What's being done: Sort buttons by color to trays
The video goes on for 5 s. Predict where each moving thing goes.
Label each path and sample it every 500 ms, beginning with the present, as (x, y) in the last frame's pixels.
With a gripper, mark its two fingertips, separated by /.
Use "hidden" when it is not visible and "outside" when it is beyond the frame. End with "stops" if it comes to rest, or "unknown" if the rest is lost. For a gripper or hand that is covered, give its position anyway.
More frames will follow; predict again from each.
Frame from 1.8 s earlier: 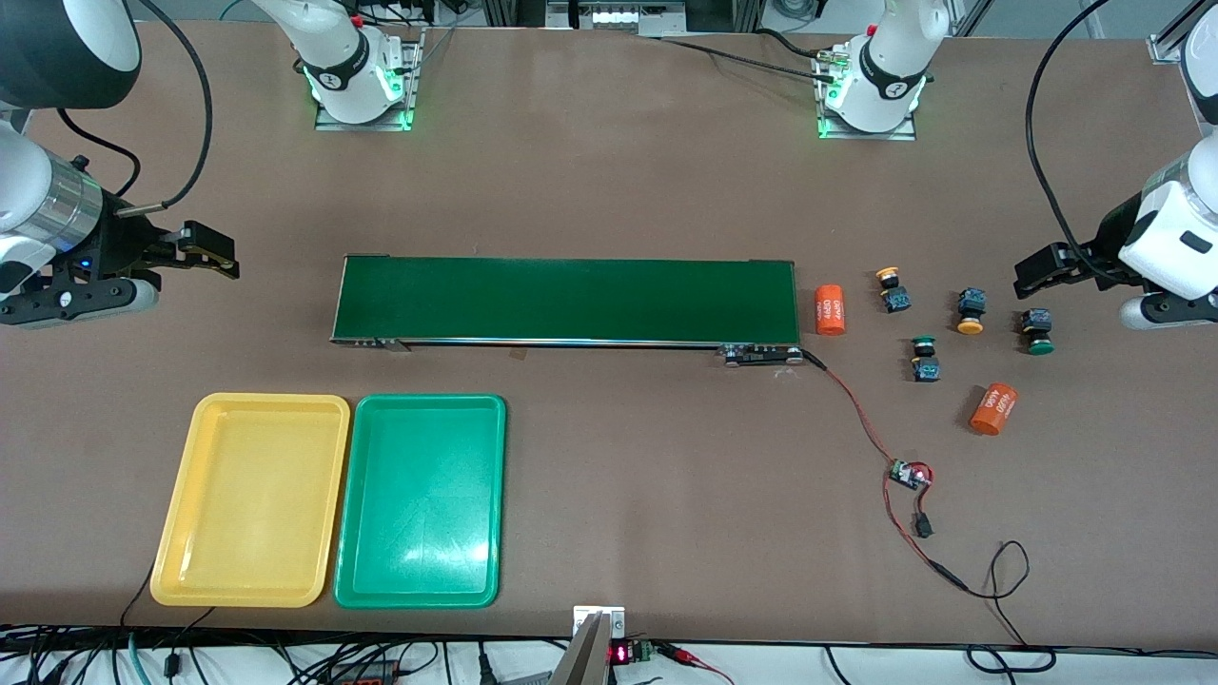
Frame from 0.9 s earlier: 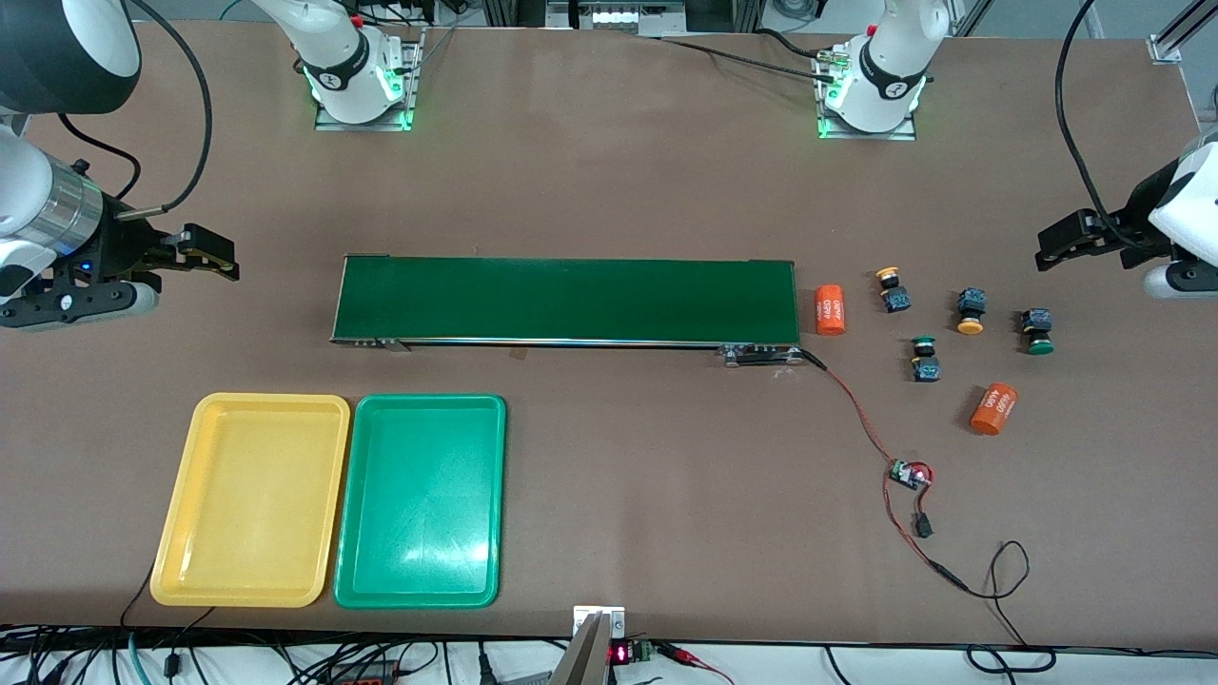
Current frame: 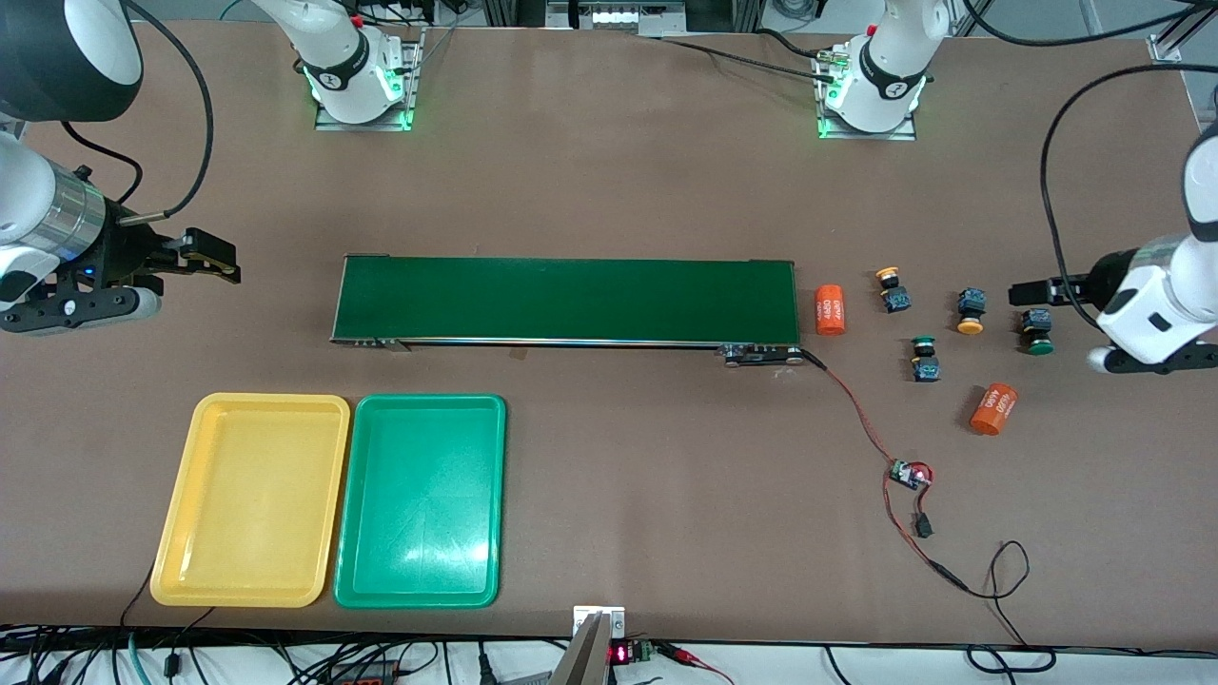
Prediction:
orange cylinder: (993, 407) (993, 407) (993, 407) (993, 407) (993, 407) (993, 407) (993, 407) (960, 395) (906, 371) (814, 327) (786, 315)
robot's left gripper: (1012, 297)/(1077, 292) (1013, 312)/(1074, 306) (985, 368)/(1040, 364) (977, 408)/(1028, 419) (978, 411)/(1019, 443) (981, 399)/(1016, 434) (977, 392)/(1007, 422) (972, 387)/(985, 408) (904, 358)/(913, 384) (820, 316)/(822, 343) (776, 290)/(772, 317)

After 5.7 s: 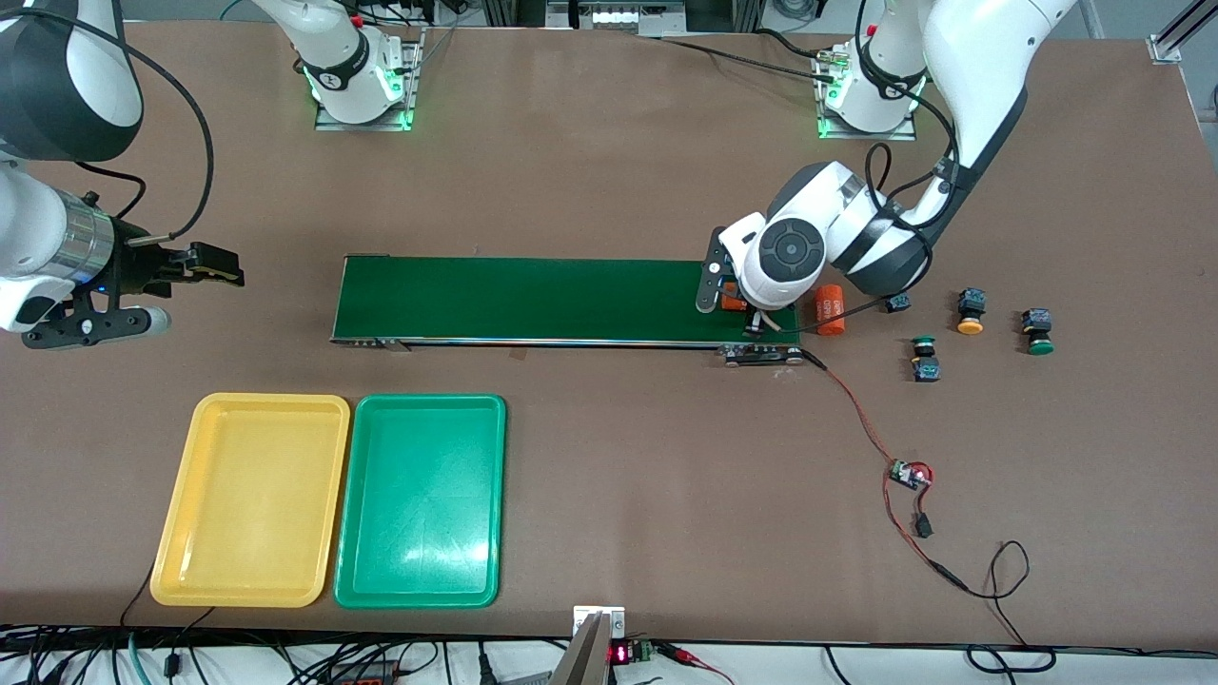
orange cylinder: (744, 297) (734, 300) (723, 304) (713, 306) (702, 306) (691, 306) (681, 304) (669, 304) (659, 304) (648, 304) (636, 304)
green push button: (925, 358) hidden hidden hidden hidden (925, 358) (925, 358) (925, 358) (917, 354) (848, 326) (786, 303)
robot's left gripper: (761, 277)/(751, 320) (806, 304)/(799, 357) (886, 335)/(905, 389) (941, 376)/(981, 424) (971, 379)/(1023, 412) (922, 368)/(976, 373) (910, 363)/(960, 365) (905, 353)/(944, 353) (915, 355)/(933, 355) (880, 336)/(899, 338) (781, 298)/(798, 302)

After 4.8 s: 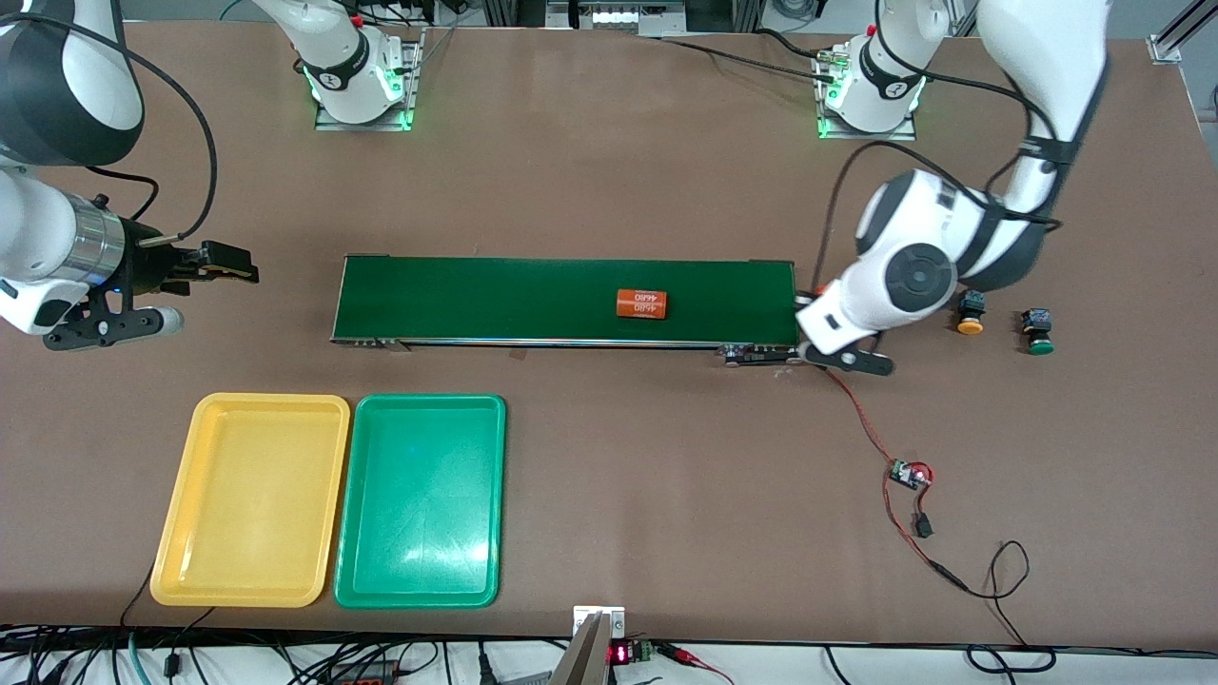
orange cylinder: (641, 304) (630, 303) (620, 303) (609, 303) (599, 303) (587, 303) (577, 301) (566, 301) (555, 301) (544, 301) (534, 301)
green push button: (811, 310) (767, 298) (754, 296) (747, 297) (736, 297) (726, 297) (716, 297) (705, 297) (694, 297) (683, 297) (673, 297)
green push button: (1037, 331) (1037, 331) (1037, 331) hidden hidden (1037, 331) (1037, 331) (1030, 330) (1021, 329) (1010, 327) (870, 316)
robot's left gripper: (811, 312)/(828, 315) (759, 286)/(775, 290) (747, 290)/(782, 299) (848, 329)/(905, 333) (966, 342)/(1018, 338) (1012, 332)/(1067, 331) (1022, 335)/(1073, 340) (1028, 337)/(1069, 343) (1037, 335)/(1054, 338) (1001, 331)/(1019, 338) (856, 310)/(873, 317)
robot's right gripper: (191, 288)/(254, 277) (191, 289)/(254, 277) (188, 289)/(251, 278) (187, 284)/(249, 273) (169, 274)/(228, 263) (167, 272)/(227, 261) (176, 273)/(234, 262) (205, 280)/(263, 265) (206, 288)/(265, 274) (222, 298)/(279, 286) (239, 300)/(295, 286)

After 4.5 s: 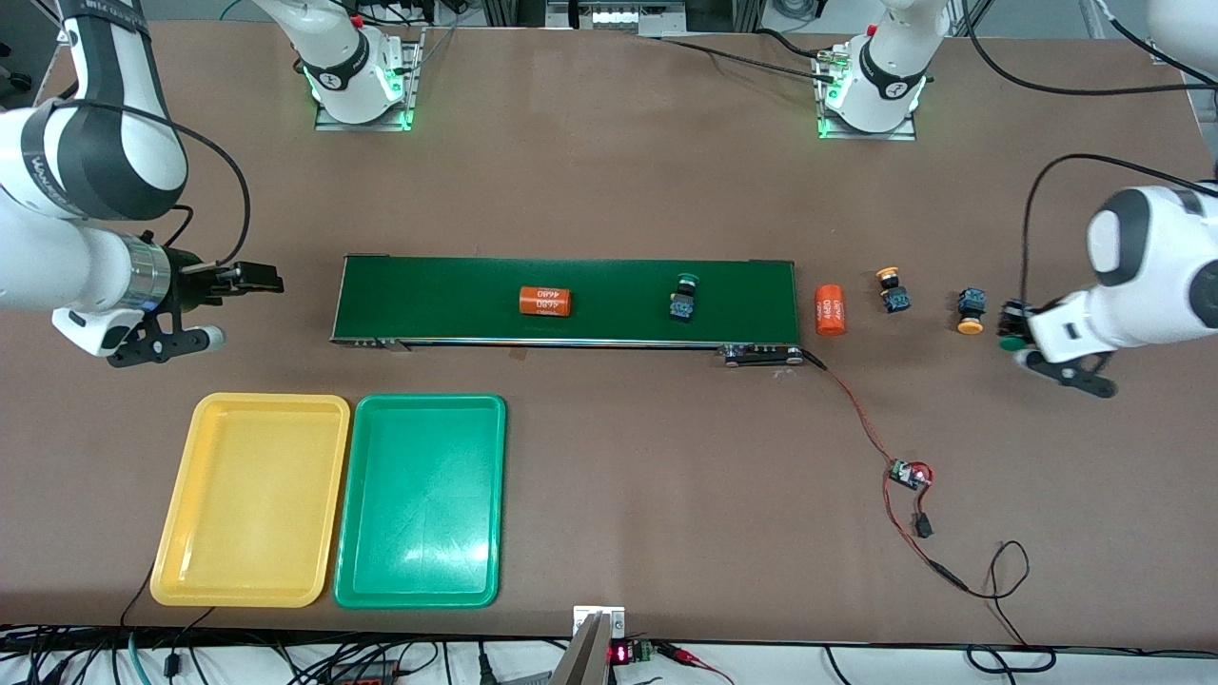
orange cylinder: (544, 301) (534, 301) (524, 301) (513, 300) (501, 299) (488, 299) (476, 299) (466, 299) (455, 299) (443, 299) (432, 299)
orange cylinder: (830, 308) (830, 308) (830, 308) (830, 308) hidden (830, 308) (830, 308) (830, 308) (827, 308) (804, 293) (788, 292)
green push button: (683, 297) (673, 297) (662, 297) (652, 297) (640, 297) (627, 297) (615, 297) (603, 297) (593, 297) (582, 297) (572, 296)
green push button: (1013, 327) (871, 316) (807, 310) (748, 304) (744, 301) (732, 301) (720, 301) (708, 301) (698, 301) (687, 301) (676, 300)
robot's left gripper: (1002, 331)/(1021, 338) (858, 310)/(875, 318) (766, 302)/(783, 308) (739, 308)/(765, 314) (779, 324)/(831, 327) (827, 319)/(876, 321) (827, 310)/(875, 312) (814, 304)/(859, 307) (813, 303)/(838, 305) (796, 292)/(822, 298) (774, 273)/(795, 291)
robot's right gripper: (222, 298)/(278, 286) (239, 300)/(294, 286) (238, 311)/(295, 297) (255, 318)/(312, 310) (332, 296)/(386, 290) (369, 254)/(423, 251) (437, 258)/(489, 257) (454, 273)/(506, 271) (462, 273)/(514, 275) (483, 278)/(534, 281) (492, 281)/(543, 283)

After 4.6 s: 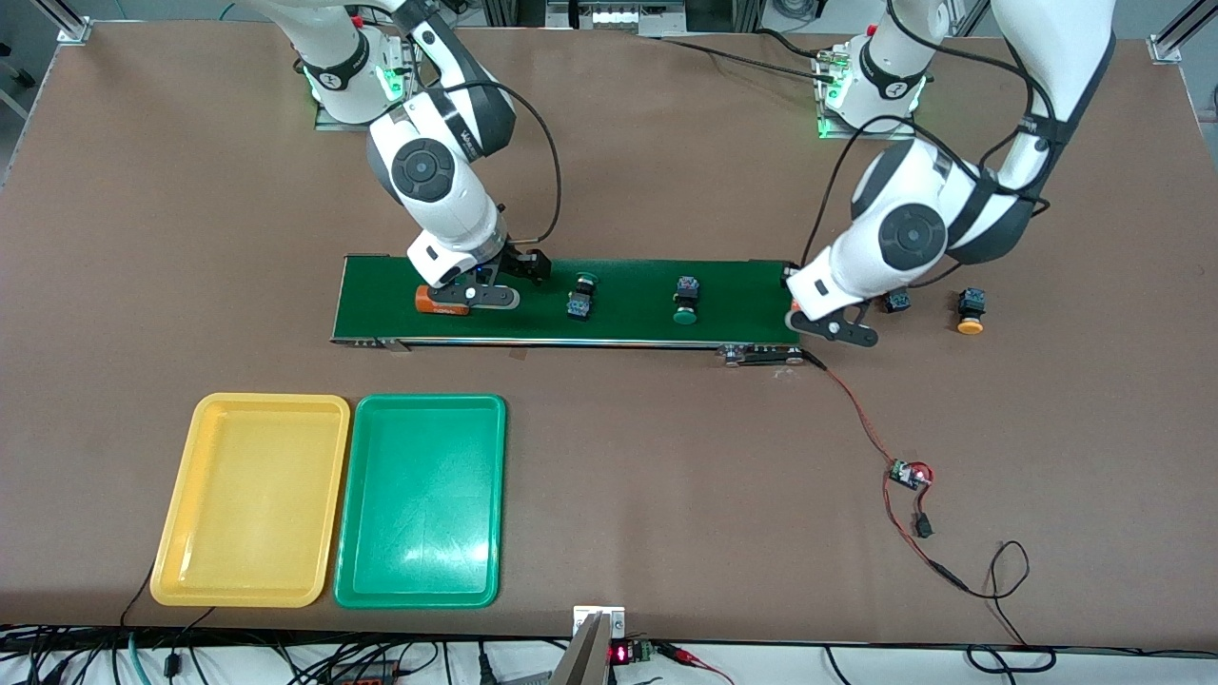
orange cylinder: (442, 299) (431, 299) (420, 299) (410, 299) (400, 299) (390, 299) (380, 299) (369, 300) (359, 302) (347, 306) (335, 310)
orange cylinder: (801, 291) (787, 293) (772, 294) (763, 297) (754, 301) (742, 297) (732, 295) (721, 294) (711, 293) (700, 293) (689, 293)
green push button: (580, 297) (570, 296) (560, 295) (550, 295) (548, 287) (543, 289) (496, 339) (449, 389) (418, 431) (431, 450) (444, 468)
green push button: (685, 301) (674, 300) (663, 299) (653, 299) (643, 299) (633, 299) (623, 299) (613, 299) (602, 299) (590, 299) (579, 299)
robot's left gripper: (793, 289)/(820, 296) (777, 274)/(797, 294) (776, 281)/(781, 306) (769, 286)/(768, 311) (768, 285)/(764, 324) (838, 313)/(862, 362) (918, 332)/(963, 371) (904, 314)/(960, 328) (904, 316)/(959, 322) (881, 303)/(931, 300) (873, 295)/(921, 292)
robot's right gripper: (485, 278)/(536, 281) (493, 280)/(543, 283) (501, 278)/(551, 283) (507, 281)/(557, 286) (516, 284)/(565, 288) (529, 291)/(549, 292) (525, 307)/(543, 308) (449, 374)/(470, 373) (402, 430)/(422, 425) (403, 462)/(422, 455) (432, 474)/(448, 464)

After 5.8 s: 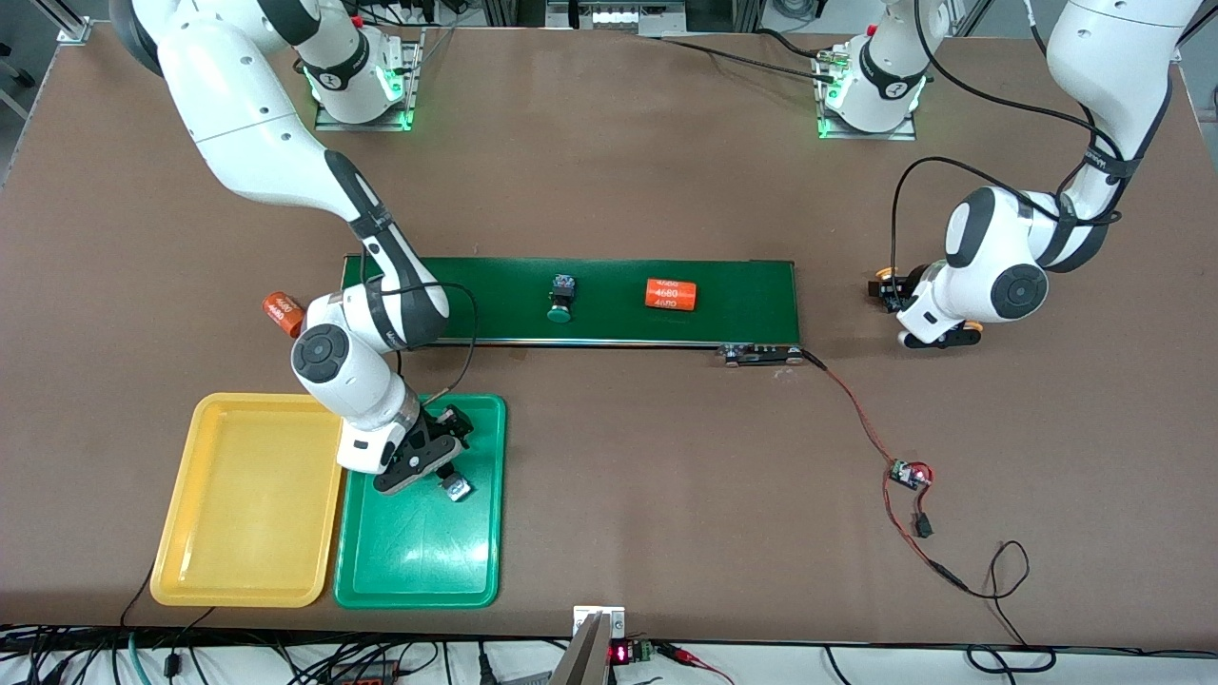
orange cylinder: (670, 293) (656, 293) (646, 293) (633, 293) (620, 293) (608, 293) (596, 293) (584, 293) (573, 293) (563, 293) (554, 293)
green push button: (561, 299) (548, 299) (536, 299) (524, 298) (513, 297) (501, 297) (488, 297) (476, 297) (465, 297) (454, 297) (445, 297)
yellow push button: (893, 289) (892, 289) (872, 297) hidden hidden hidden hidden (723, 295) (714, 295) (703, 295) (695, 295)
robot's left gripper: (875, 287)/(913, 284) (881, 286)/(901, 284) (855, 295)/(877, 297) (791, 279)/(813, 284) (759, 282)/(780, 288) (738, 291)/(773, 303) (787, 306)/(839, 317) (886, 322)/(937, 322) (938, 317)/(991, 317) (952, 314)/(1002, 318) (949, 308)/(998, 312)
robot's right gripper: (417, 473)/(463, 445) (381, 411)/(434, 391) (390, 352)/(446, 346) (453, 318)/(507, 322) (463, 312)/(516, 317) (458, 315)/(511, 320) (425, 348)/(481, 354) (366, 350)/(423, 355) (332, 331)/(393, 335) (293, 309)/(355, 315) (315, 334)/(375, 338)

